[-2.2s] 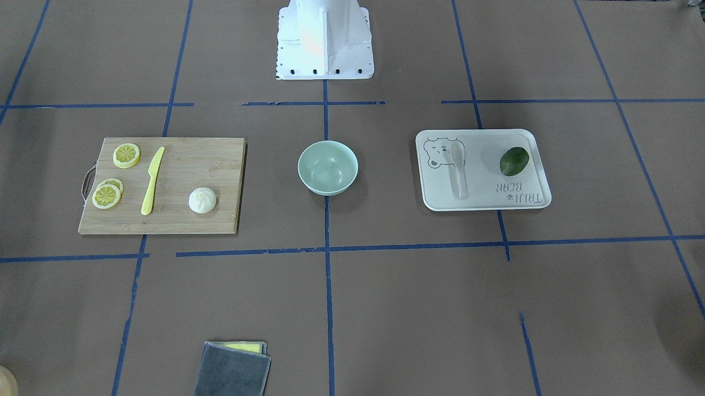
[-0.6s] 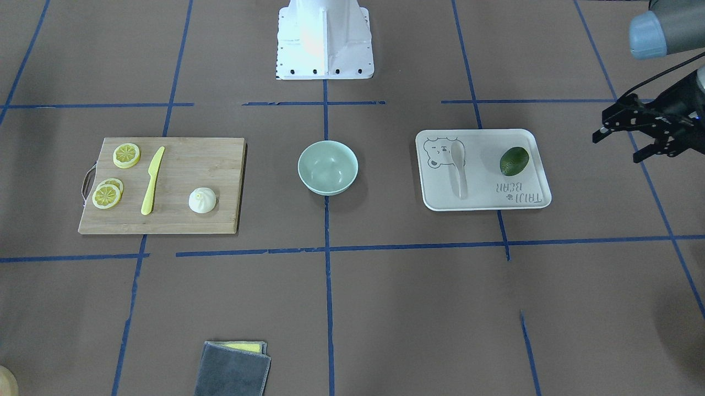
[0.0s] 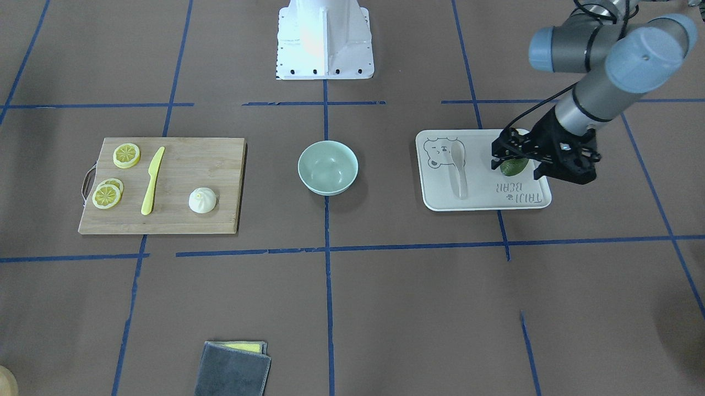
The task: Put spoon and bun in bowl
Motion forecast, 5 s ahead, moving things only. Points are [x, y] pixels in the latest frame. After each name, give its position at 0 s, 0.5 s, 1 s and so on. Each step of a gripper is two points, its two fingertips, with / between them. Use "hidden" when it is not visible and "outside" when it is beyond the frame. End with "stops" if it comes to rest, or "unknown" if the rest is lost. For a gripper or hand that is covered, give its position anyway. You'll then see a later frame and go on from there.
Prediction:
white spoon: [458, 168] [458, 168] [458, 168] [458, 168] [458, 168] [458, 168] [429, 166] [391, 163] [368, 168] [344, 172] [335, 176]
robot's left gripper: [533, 175]/[495, 166] [486, 178]/[453, 172] [475, 175]/[447, 170] [471, 177]/[447, 173] [467, 178]/[450, 175] [465, 178]/[453, 176] [456, 175]/[450, 175] [389, 170]/[382, 169] [337, 176]/[330, 175] [334, 179]/[327, 178] [350, 183]/[330, 180]
robot's right gripper: outside outside outside outside outside outside outside outside outside [10, 160]/outside [87, 176]/[43, 183]

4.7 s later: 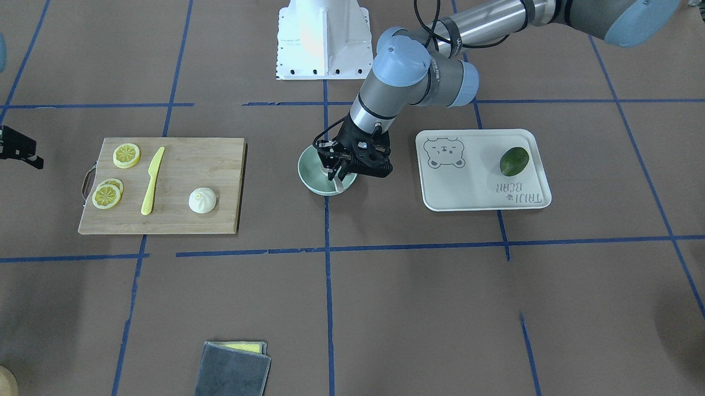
white bun: [202, 200] [202, 200] [202, 200] [202, 200] [202, 200] [202, 200] [202, 200] [232, 190] [265, 179] [298, 167] [310, 160]
robot's left gripper: [338, 180]/[329, 179] [362, 184]/[337, 181] [395, 180]/[370, 177] [410, 174]/[385, 171] [411, 174]/[386, 171] [411, 174]/[386, 171] [411, 174]/[386, 171] [420, 167]/[395, 162] [476, 163]/[451, 159] [528, 167]/[500, 162] [531, 168]/[503, 163]
robot's right gripper: [37, 166]/outside [123, 180]/[81, 186] [193, 189]/[152, 194] [210, 197]/[170, 201] [218, 201]/[178, 204] [221, 203]/[183, 206] [219, 206]/[192, 207] [217, 205]/[208, 206] [258, 196]/[249, 197] [309, 175]/[298, 175] [329, 164]/[310, 164]

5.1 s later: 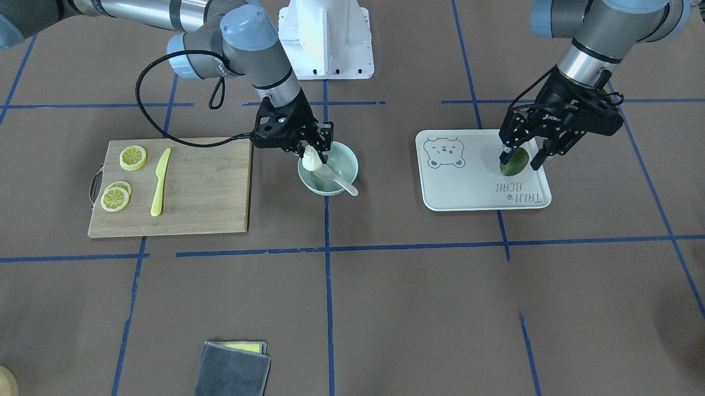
white bun: [312, 158] [328, 159] [335, 160] stops
robot's left gripper: [531, 168]/[503, 163] [544, 176]/[513, 170] [624, 198]/[590, 188] outside outside outside outside outside outside stops
robot's right gripper: [334, 162]/[310, 163] [322, 158]/[286, 159] [205, 171]/[166, 172] [62, 167]/[17, 173] outside outside stops

